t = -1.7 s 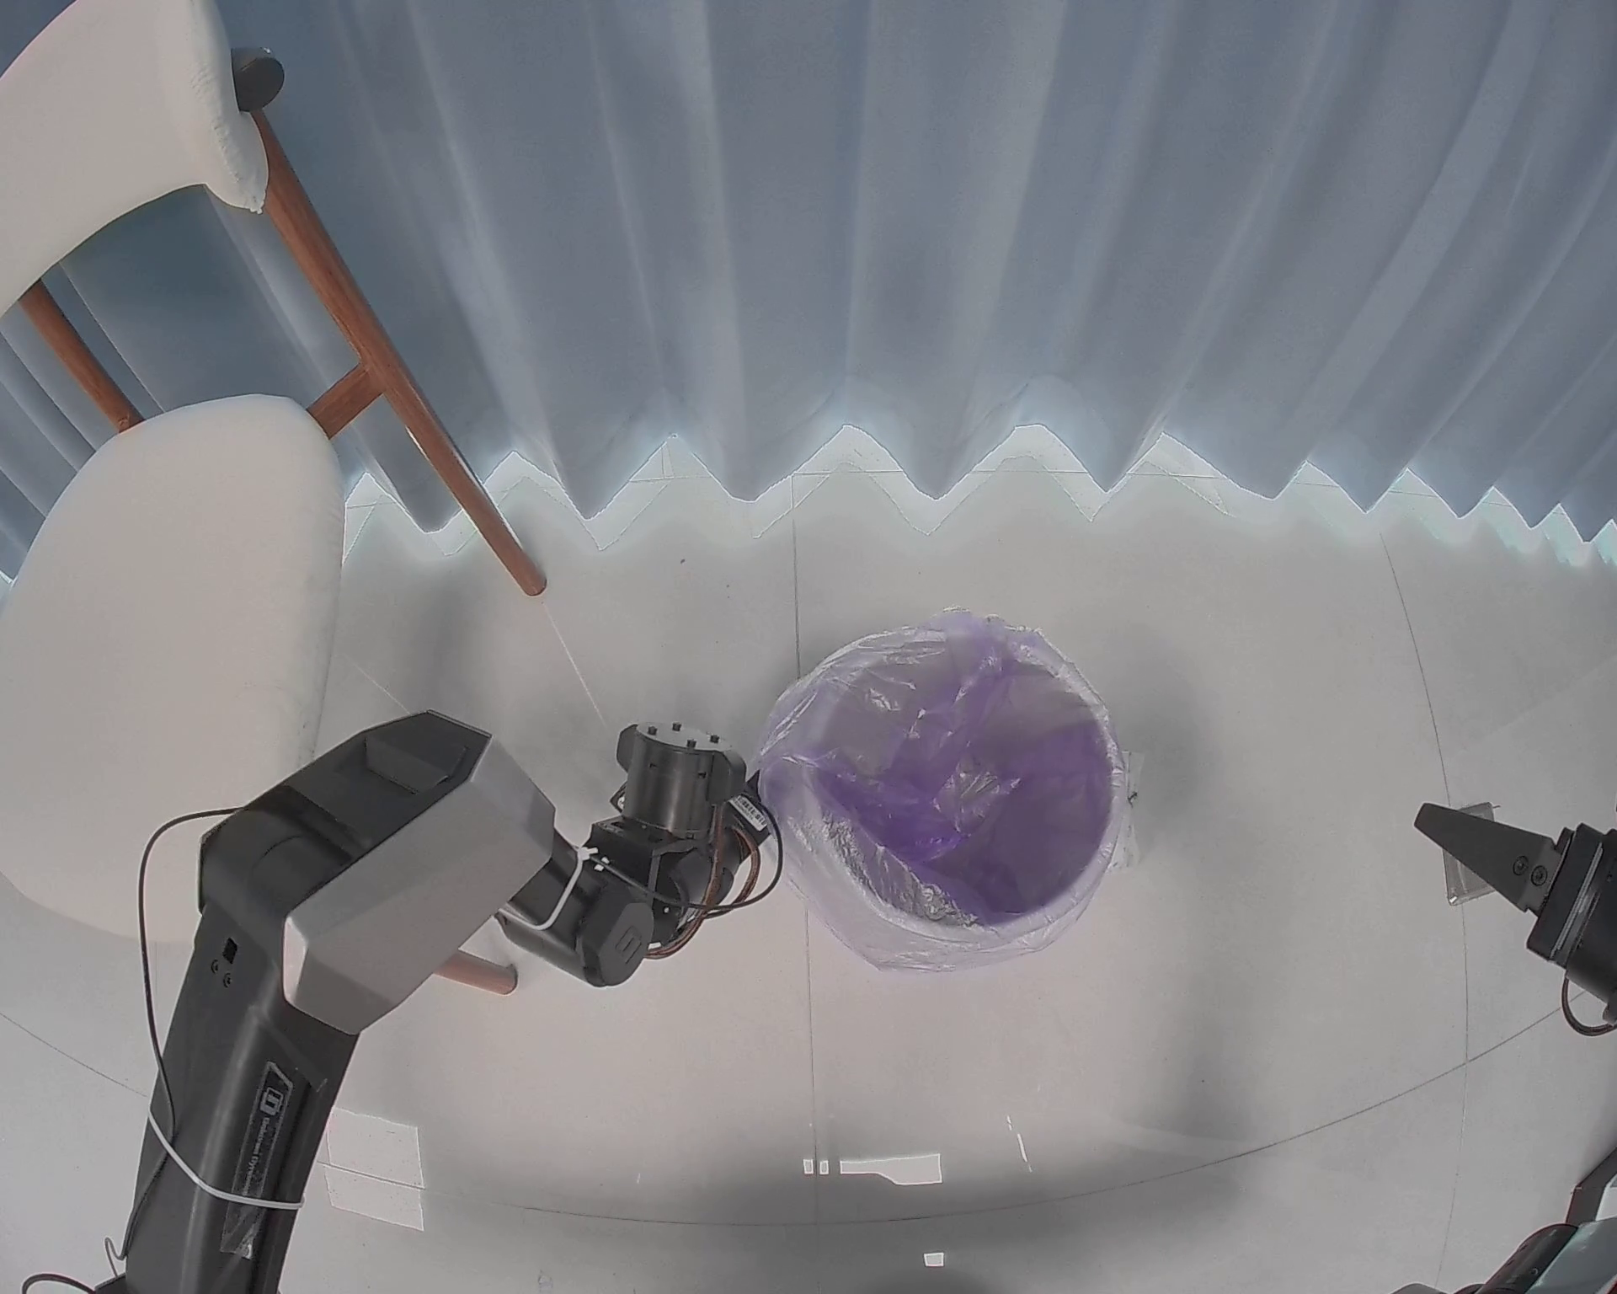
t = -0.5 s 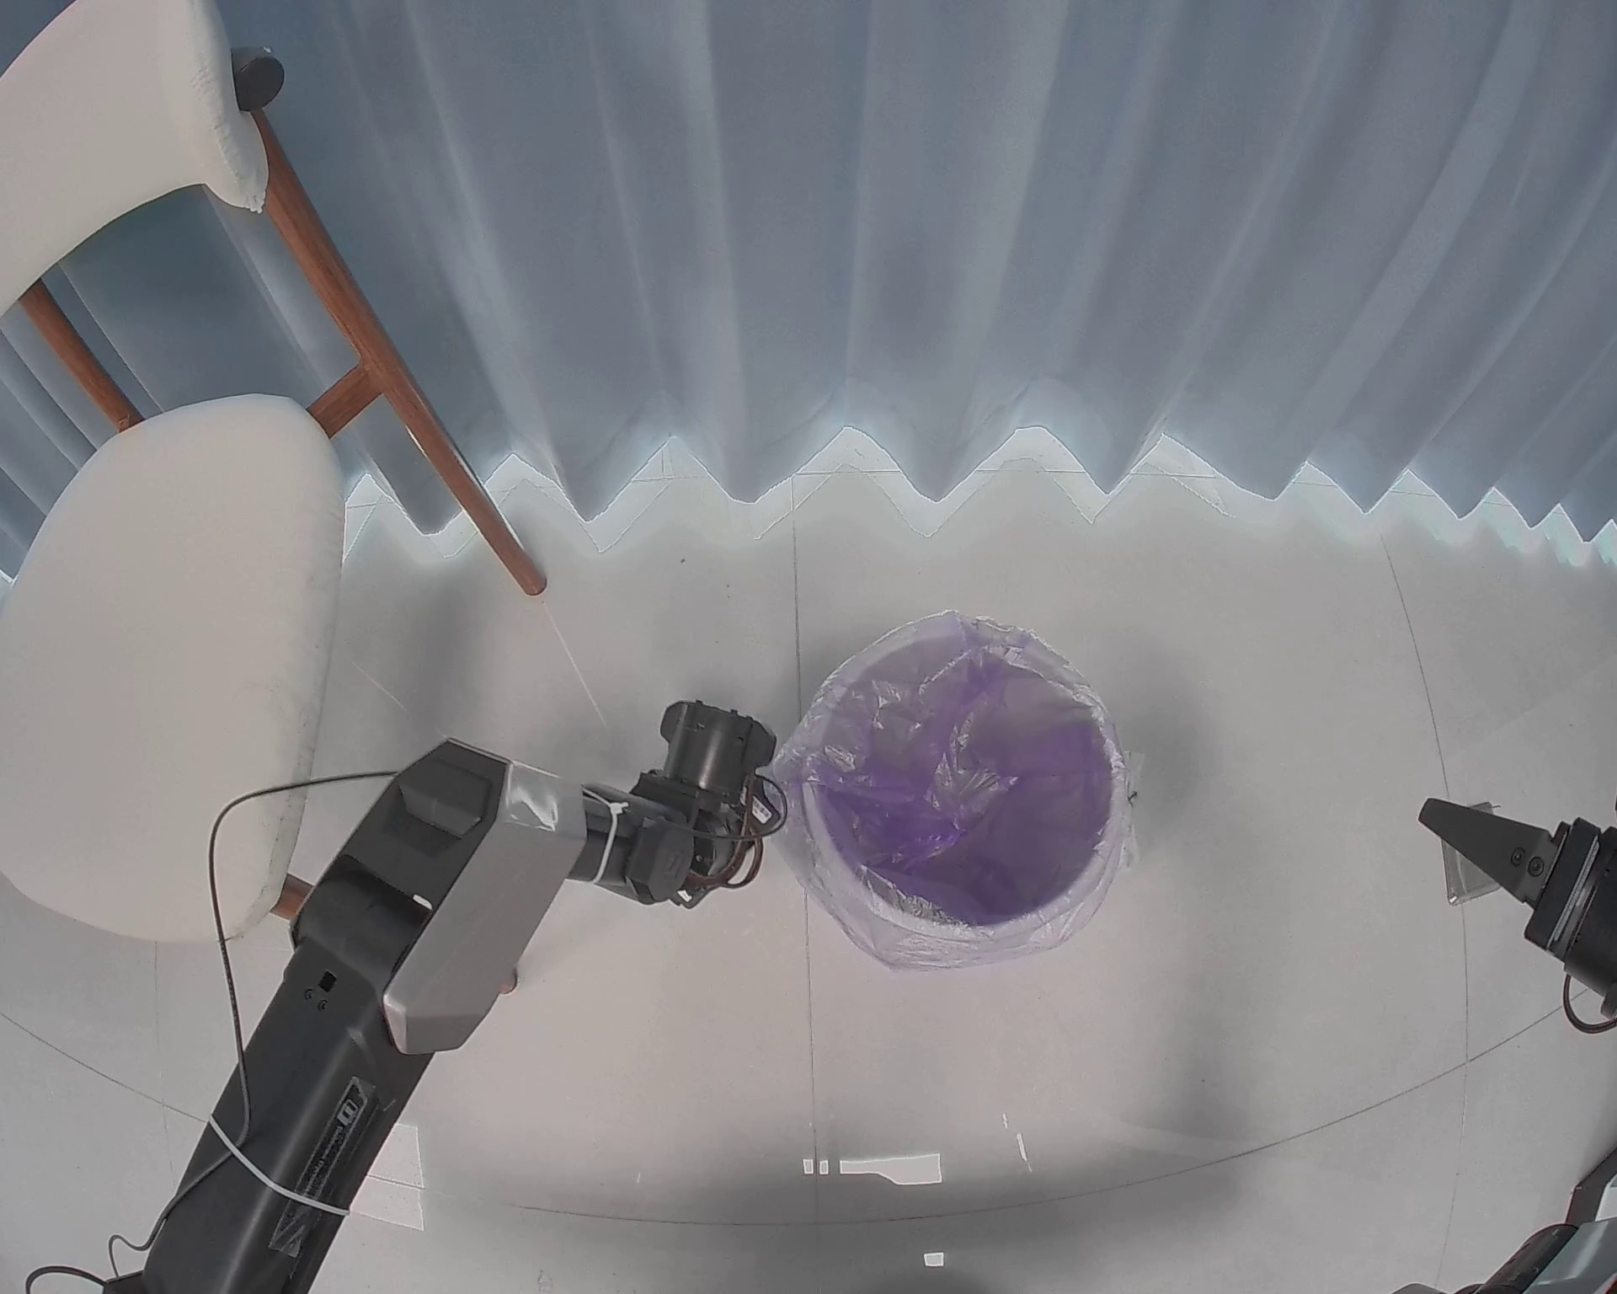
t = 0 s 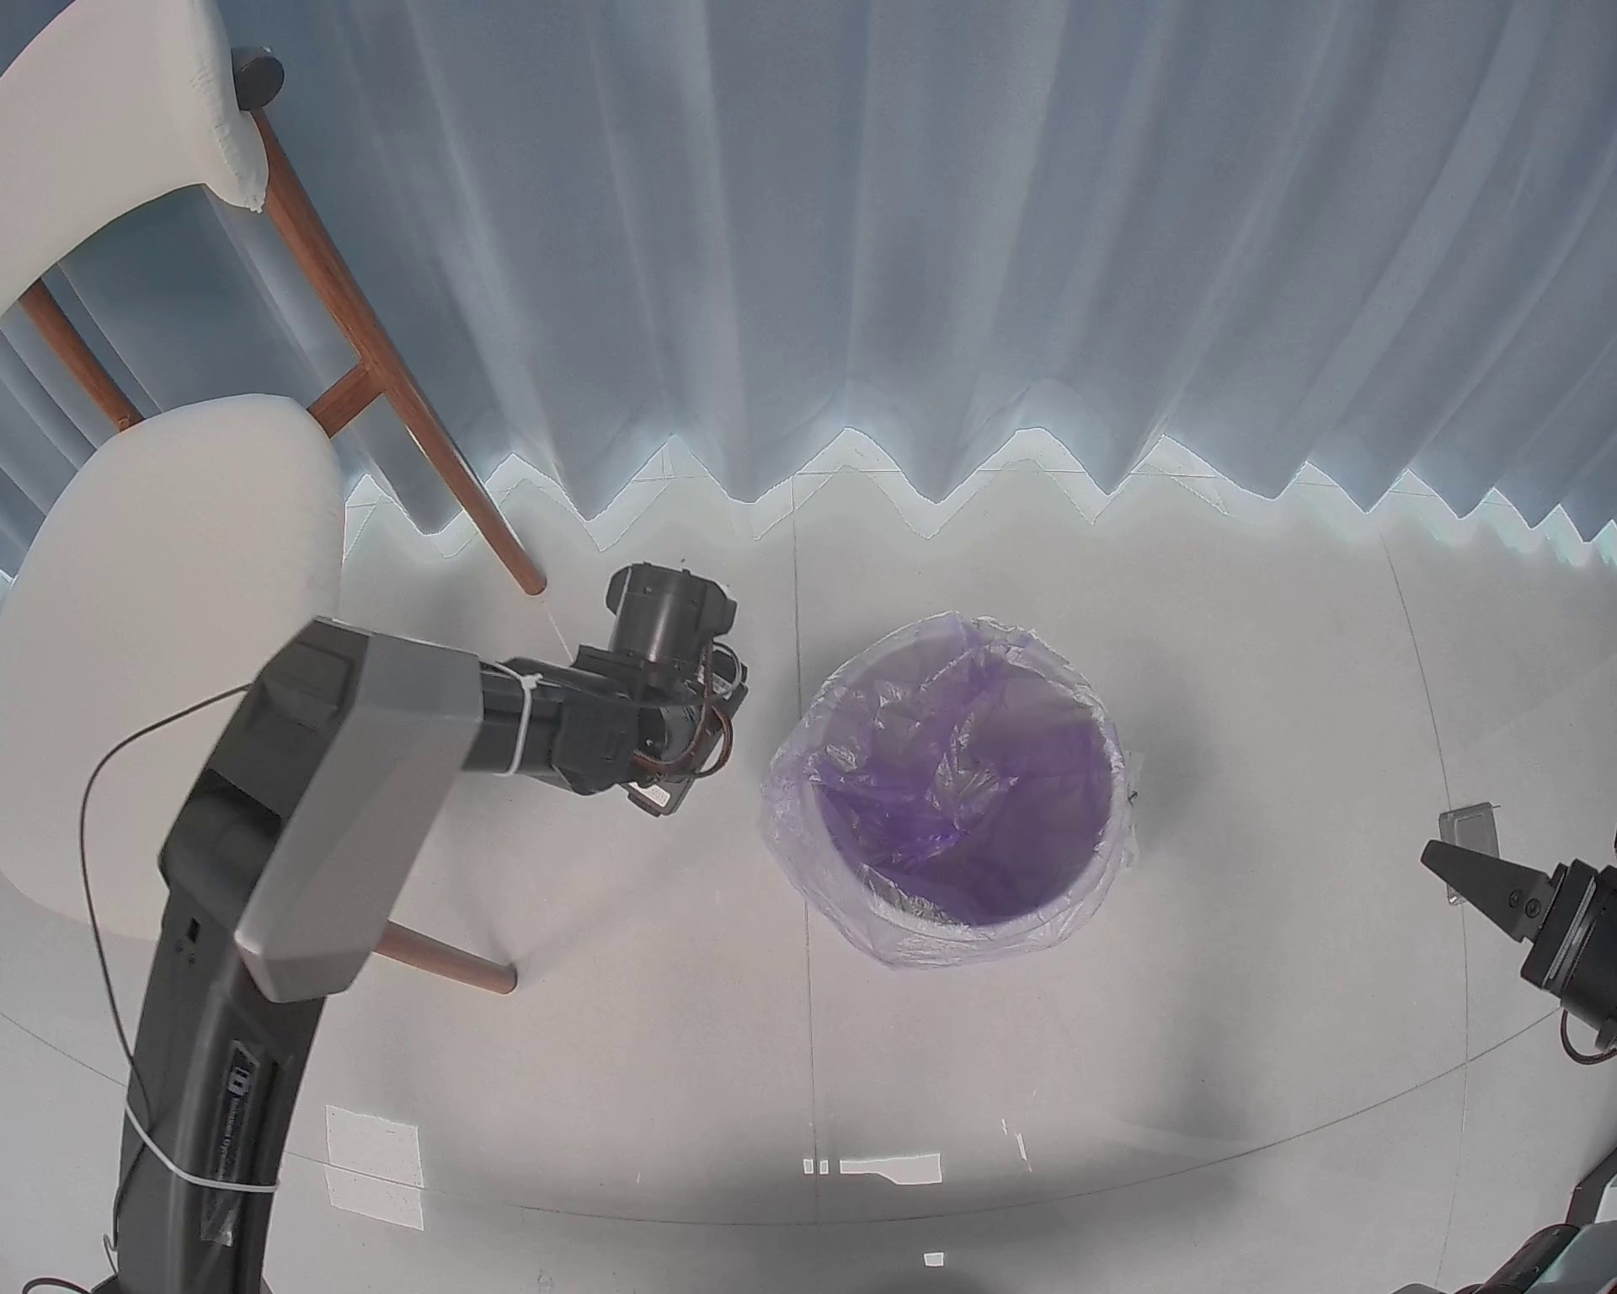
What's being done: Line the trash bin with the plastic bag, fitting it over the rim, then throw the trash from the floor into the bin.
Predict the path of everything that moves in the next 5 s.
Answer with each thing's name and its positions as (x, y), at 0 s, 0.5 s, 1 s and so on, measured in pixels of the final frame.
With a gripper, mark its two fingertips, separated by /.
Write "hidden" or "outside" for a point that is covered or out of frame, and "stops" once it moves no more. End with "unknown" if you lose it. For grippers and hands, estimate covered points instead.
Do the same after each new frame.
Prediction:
purple plastic bag: (953, 791) (953, 791) (953, 791) (953, 791) (953, 791) (951, 791) (938, 786) (916, 818) (897, 839) (882, 854) (867, 882)
round trash bin: (963, 786) (963, 786) (963, 786) (963, 786) (963, 786) (963, 786) (952, 779) (932, 815) (916, 833) (899, 844) (877, 874)
robot's left gripper: (680, 784)/(738, 686) (634, 617)/(698, 466) (399, 593)/(421, 388) (263, 649)/(287, 477) (231, 678)/(263, 550) (238, 691)/(271, 574) (243, 709)/(279, 595) (238, 714)/(276, 601) (236, 716)/(279, 610) (227, 741)/(271, 643) (275, 720)/(334, 642)
robot's right gripper: (1429, 864)/(1477, 893) (1438, 940)/(1485, 957) (1442, 1008)/(1490, 1007) (1371, 902)/(1441, 913) (1175, 851)/(1270, 854) (1076, 842)/(1181, 860) (986, 851)/(1078, 903) (1030, 881)/(1044, 887) (1039, 817)/(1051, 816) (998, 810)/(1017, 803) (964, 827)/(1054, 797)

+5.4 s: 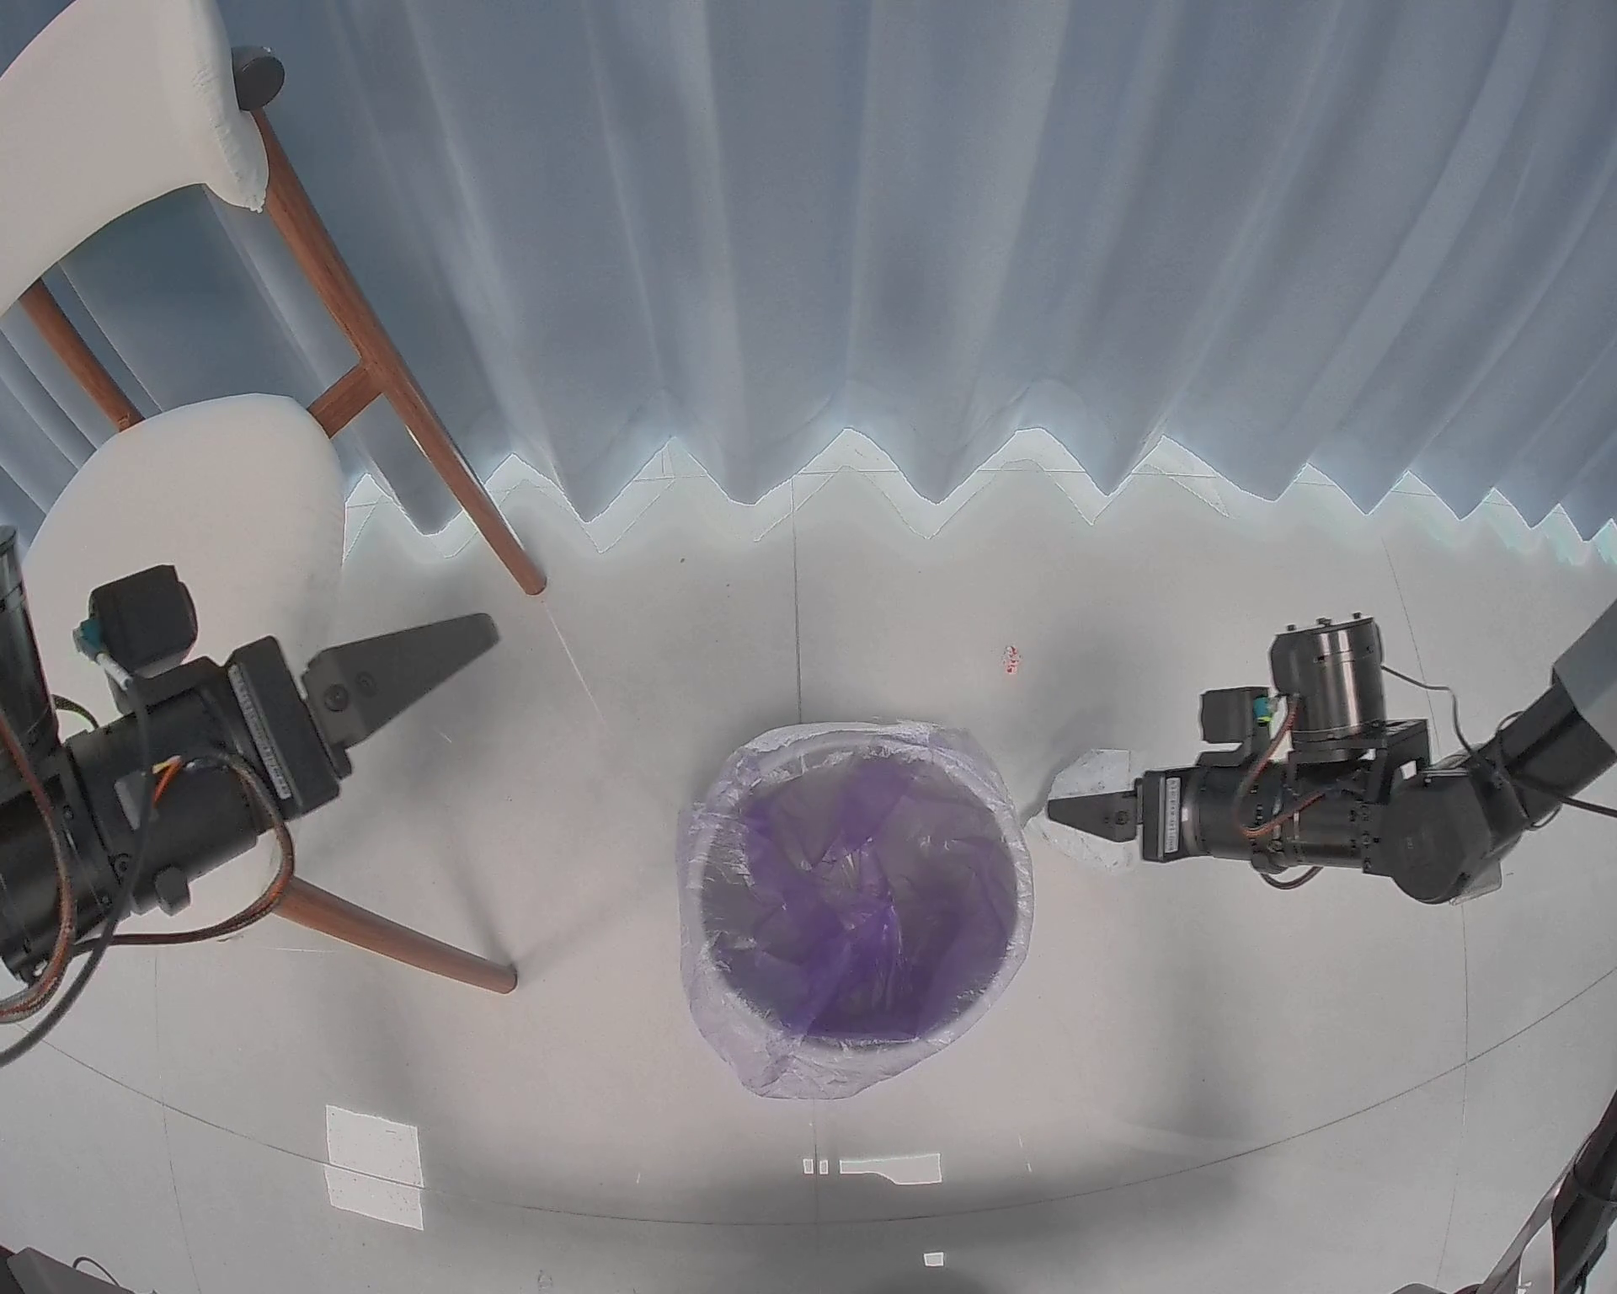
robot's left gripper: (387, 696)/(489, 635) (640, 646)/(703, 630) (849, 872)/(857, 872) (865, 870)/(872, 870) (844, 885)/(850, 885) (806, 883)/(812, 884) (743, 900)/(839, 904) (734, 881)/(863, 884) (772, 880)/(905, 877) (847, 930)/(854, 929) (811, 958)/(818, 956)
robot's right gripper: (1055, 817)/(1146, 804) (1239, 809)/(1318, 821) (1308, 847)/(1377, 864) (1321, 863)/(1386, 878) (1305, 897)/(1370, 904) (1307, 891)/(1371, 901) (1308, 887)/(1371, 899) (1309, 889)/(1371, 902) (1309, 893)/(1371, 906) (1303, 902)/(1366, 913) (1296, 917)/(1359, 930)

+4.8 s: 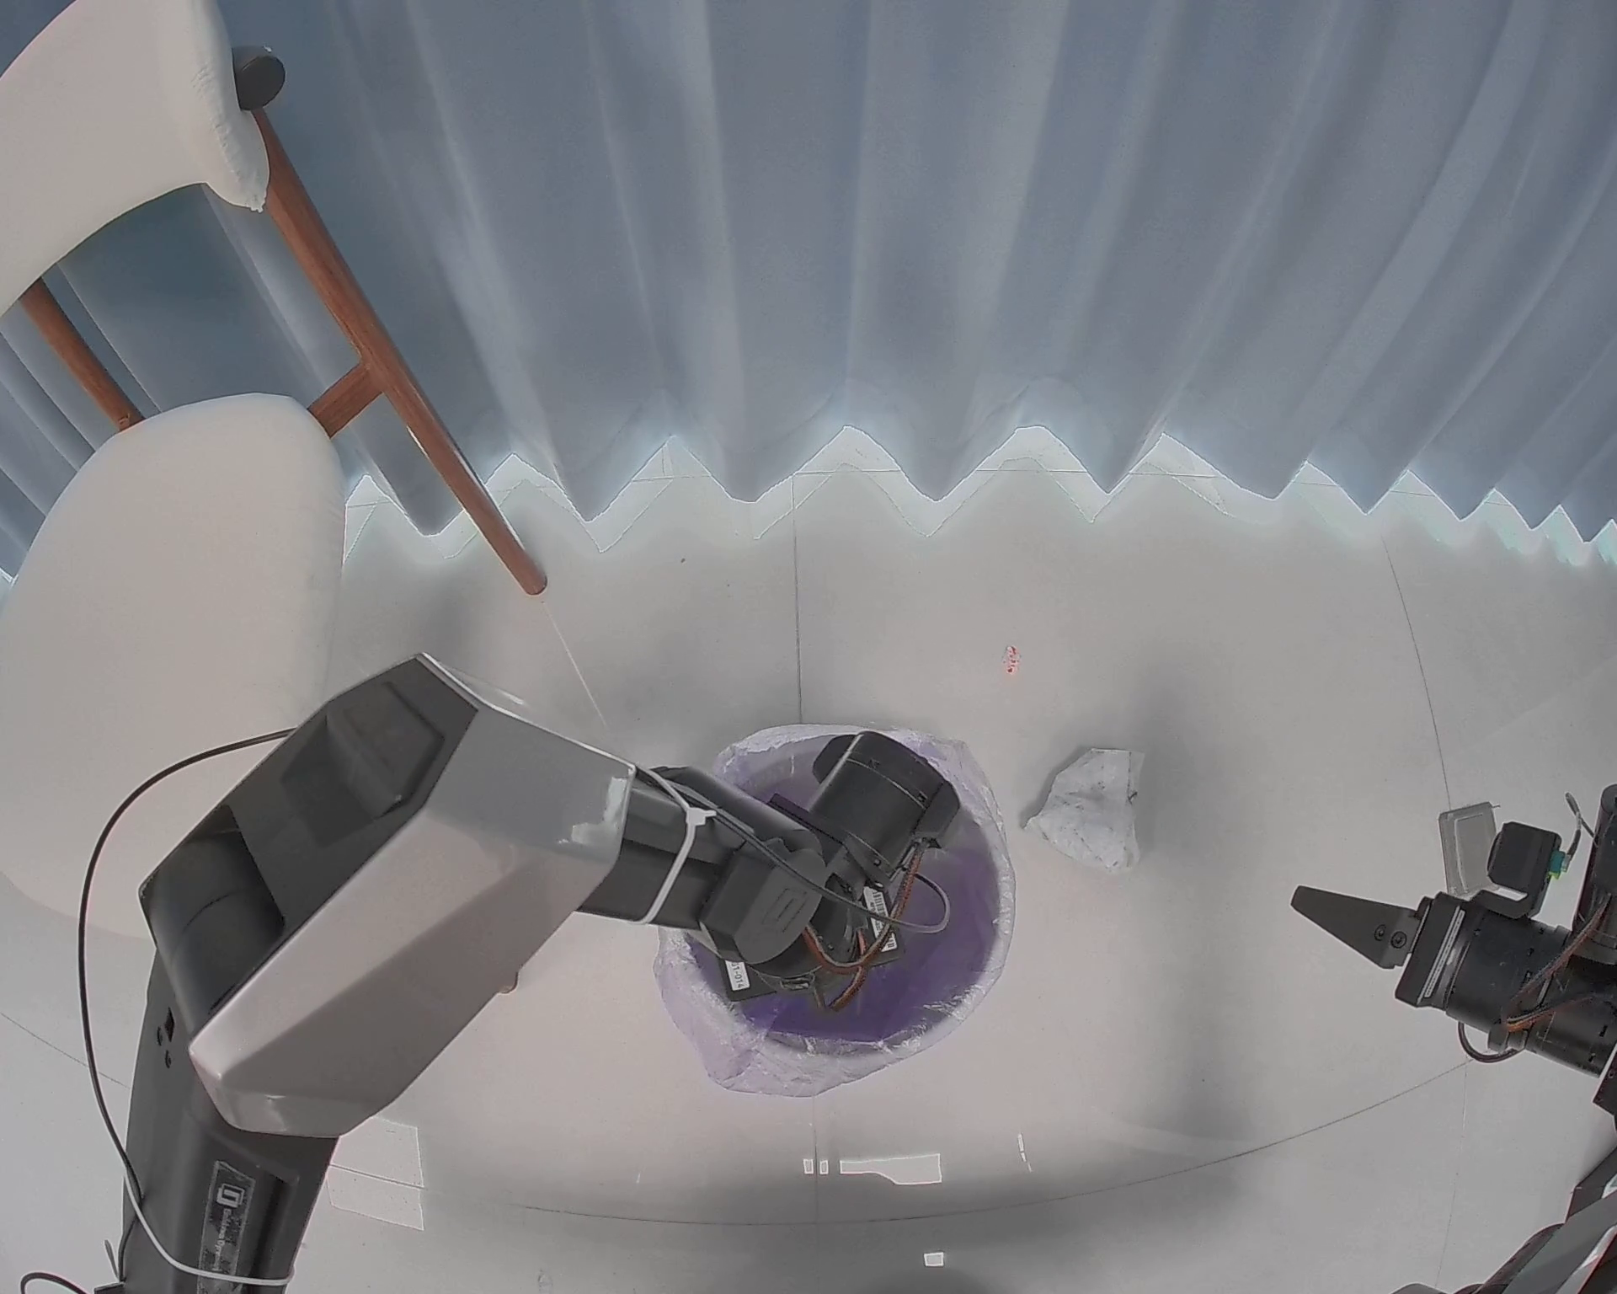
robot's left gripper: (817, 955)/(824, 953) (780, 971)/(828, 960) (723, 966)/(852, 932) (761, 924)/(897, 882) (822, 755)/(983, 676) (537, 612)/(697, 497) (222, 672)/(316, 561) (107, 752)/(183, 655) (56, 888)/(132, 826) (76, 1034)/(181, 1063) (101, 1093)/(213, 1154)
robot's right gripper: (1298, 909)/(1360, 922) (1296, 920)/(1359, 933) (1294, 929)/(1356, 939) (1294, 943)/(1357, 950) (1283, 957)/(1349, 964) (1257, 899)/(1335, 906) (1189, 862)/(1271, 864) (1140, 817)/(1220, 824) (1113, 789)/(1190, 799) (1085, 791)/(1158, 800) (1107, 807)/(1112, 807)

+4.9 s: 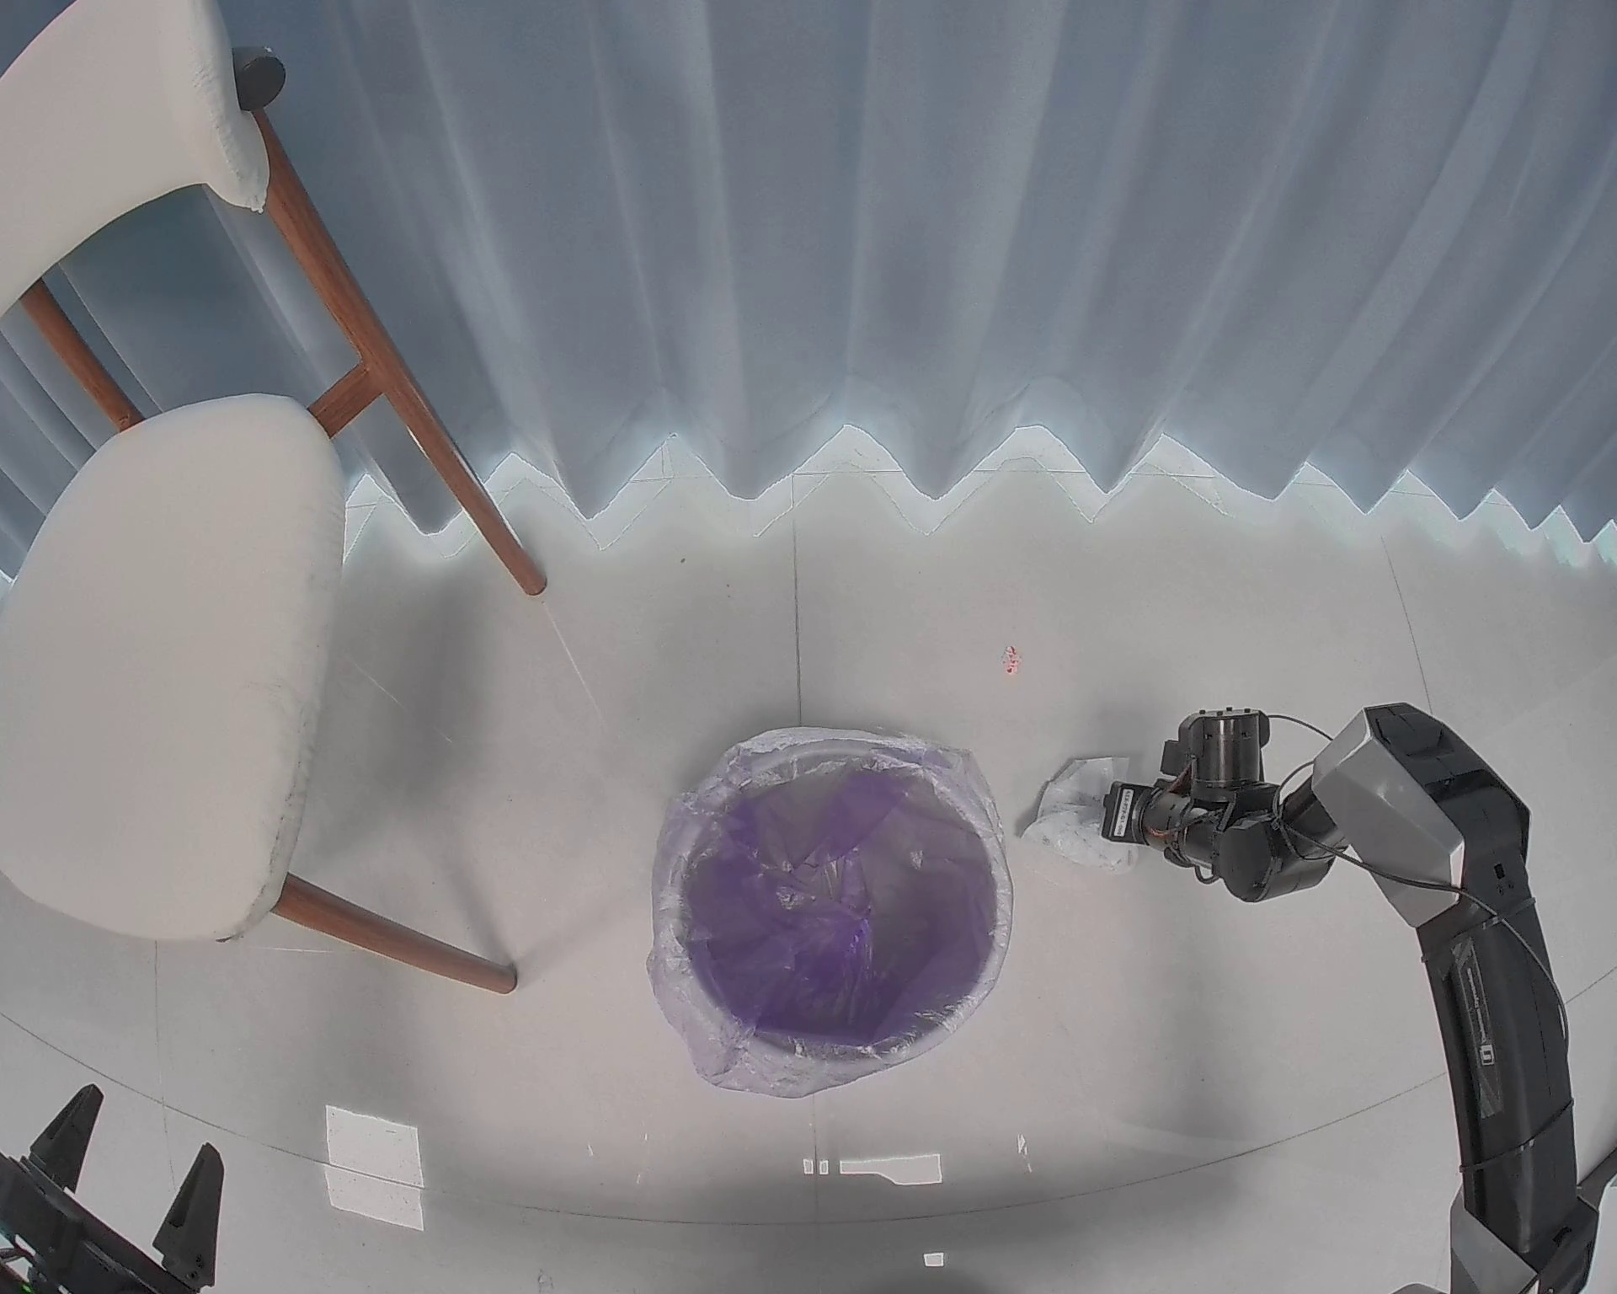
crumpled white wrapper: (1086, 811) (1146, 811) (1206, 811) (1283, 820) (1327, 880) (1371, 940) (1356, 1023) (1254, 1141) (1171, 1185) (1087, 1131) (1038, 1064)
robot's left gripper: (102, 1092)/(215, 1152) (102, 1092)/(217, 1159) (114, 1095)/(234, 1176) (65, 1083)/(174, 1125) (98, 1093)/(207, 1150) (84, 1093)/(197, 1149) (105, 1103)/(227, 1178) stops
robot's right gripper: (1106, 807)/(1112, 808) (1134, 813)/(1139, 814) (1225, 808)/(1231, 808) (1350, 768)/(1355, 769) (1435, 828)/(1441, 827) (1474, 915)/(1479, 913) (1405, 967)/(1411, 961) (1276, 1093)/(1280, 1082) (1205, 1154)/(1208, 1142) (1107, 1088)/(1110, 1077) (1056, 1019)/(1059, 1009)

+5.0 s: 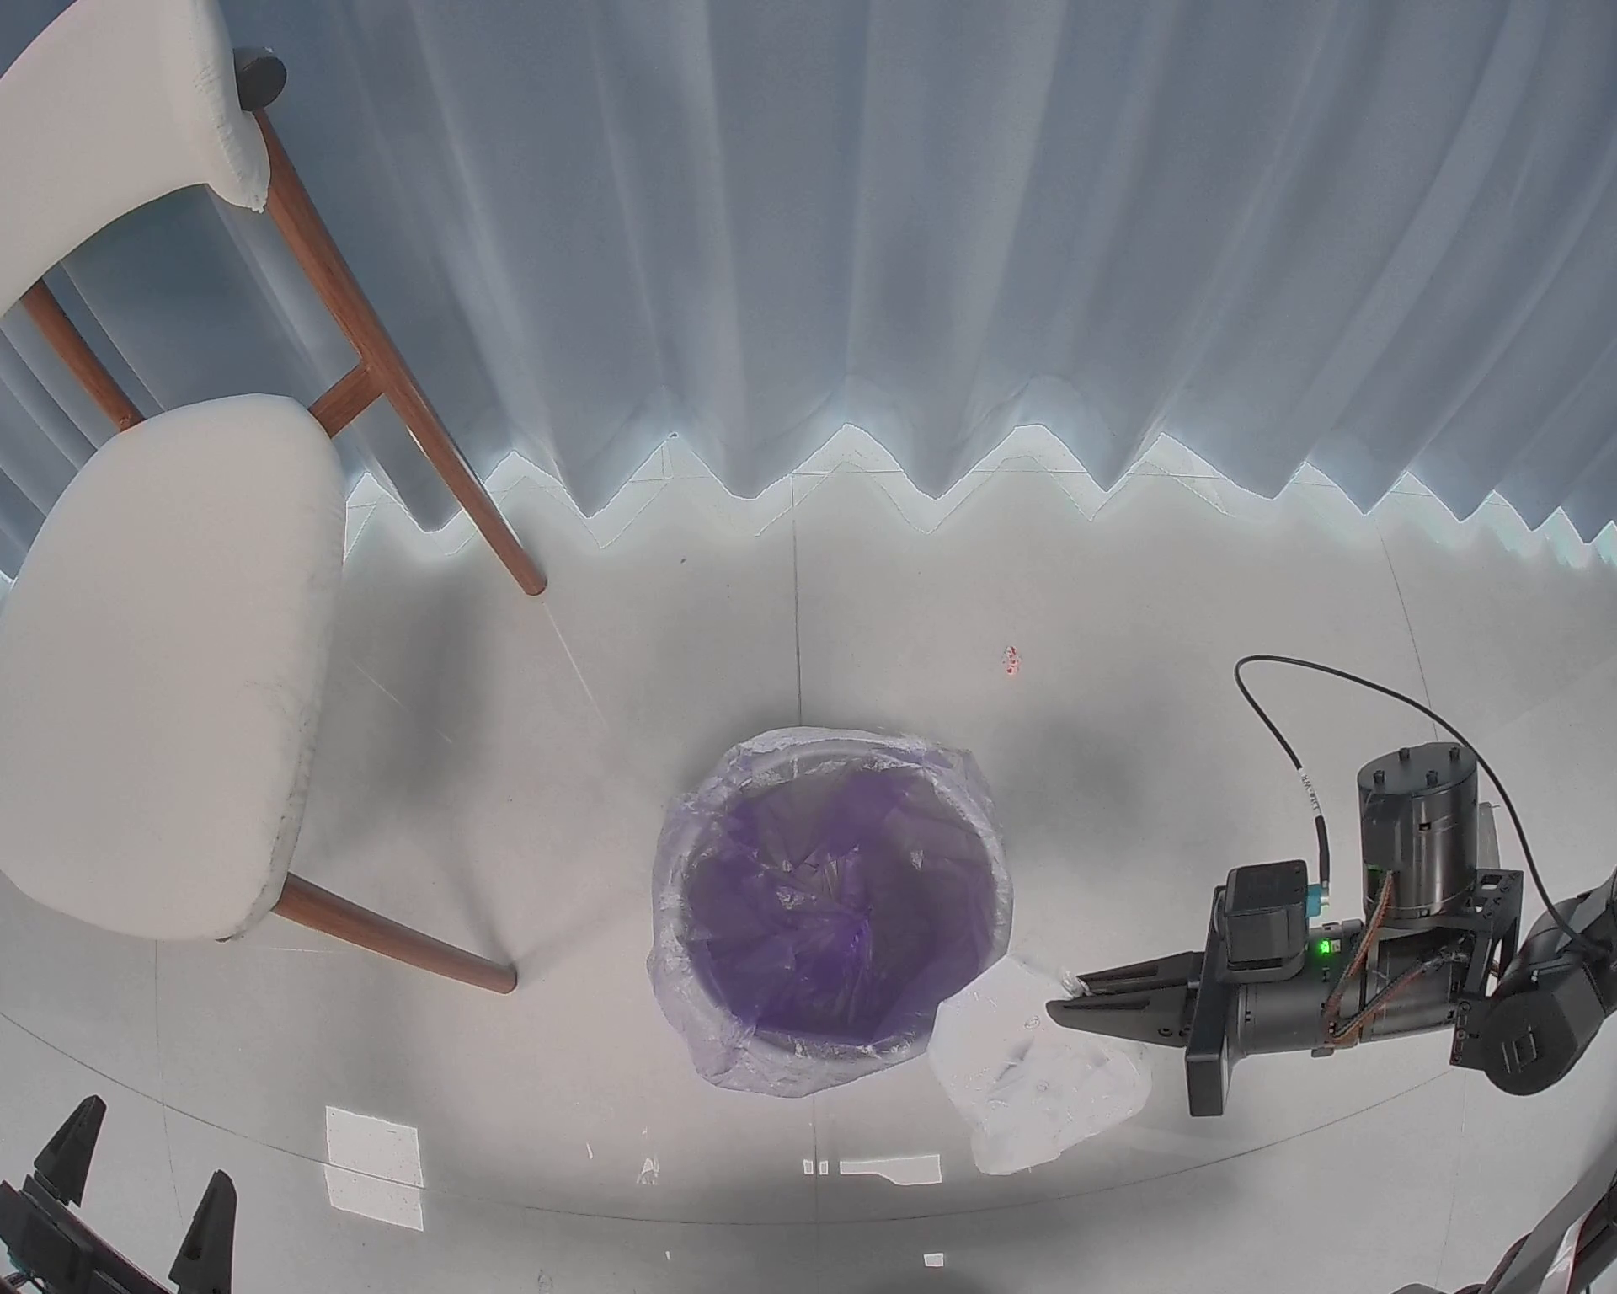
crumpled white wrapper: (1038, 1064) (1015, 995) (986, 933) (936, 893) (883, 874) (864, 877) (849, 903) (839, 920) stops
robot's right gripper: (1056, 1019)/(1059, 1009) (1037, 964)/(1040, 956) (997, 898)/(1002, 890) (947, 853)/(953, 846) (899, 849)/(905, 843) (877, 851)/(883, 846) (826, 901)/(912, 837) (830, 914)/(926, 841) (922, 892)/(1032, 826) (1146, 929)/(1250, 870) (1331, 1040)/(1425, 981)

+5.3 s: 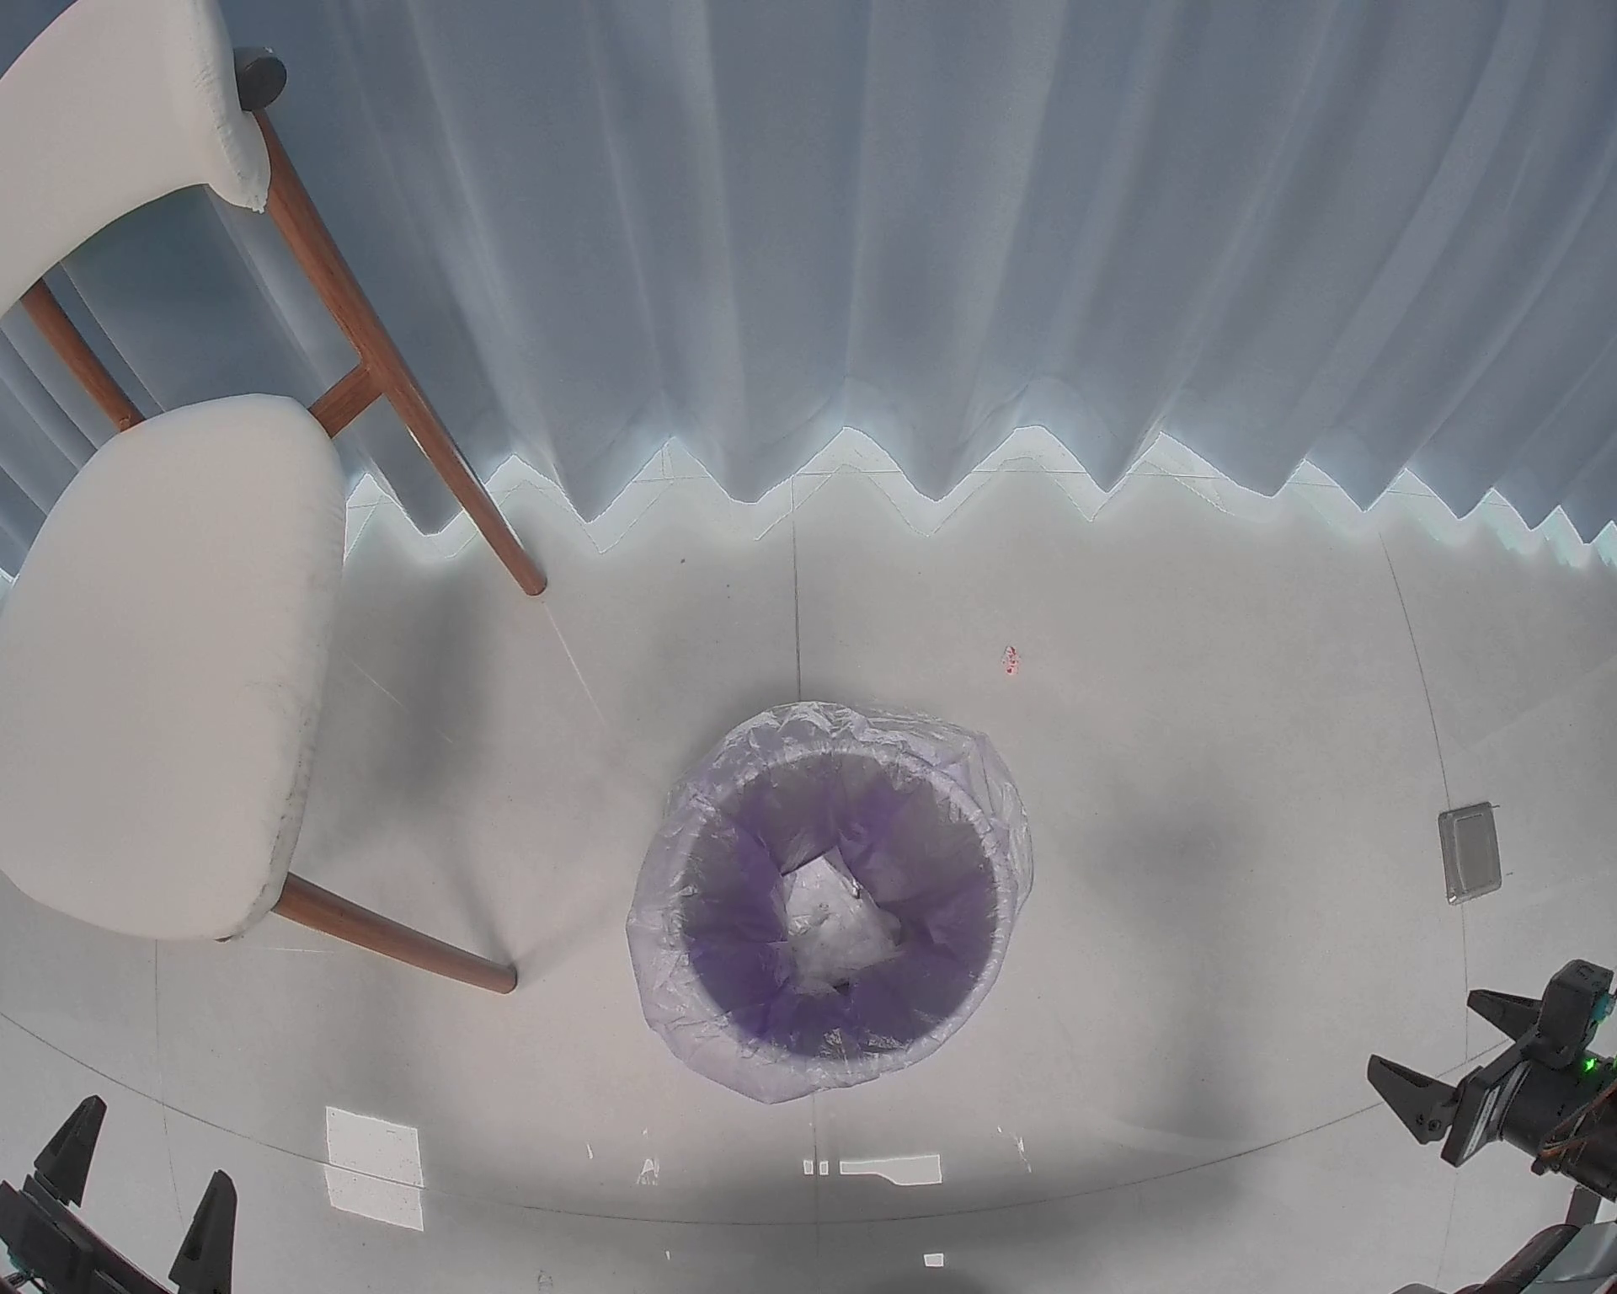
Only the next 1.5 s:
robot's right gripper: (1373, 1072)/(1468, 1010) (1413, 1143)/(1507, 1068) (1481, 1123)/(1569, 1038) (1497, 1119)/(1583, 1034)

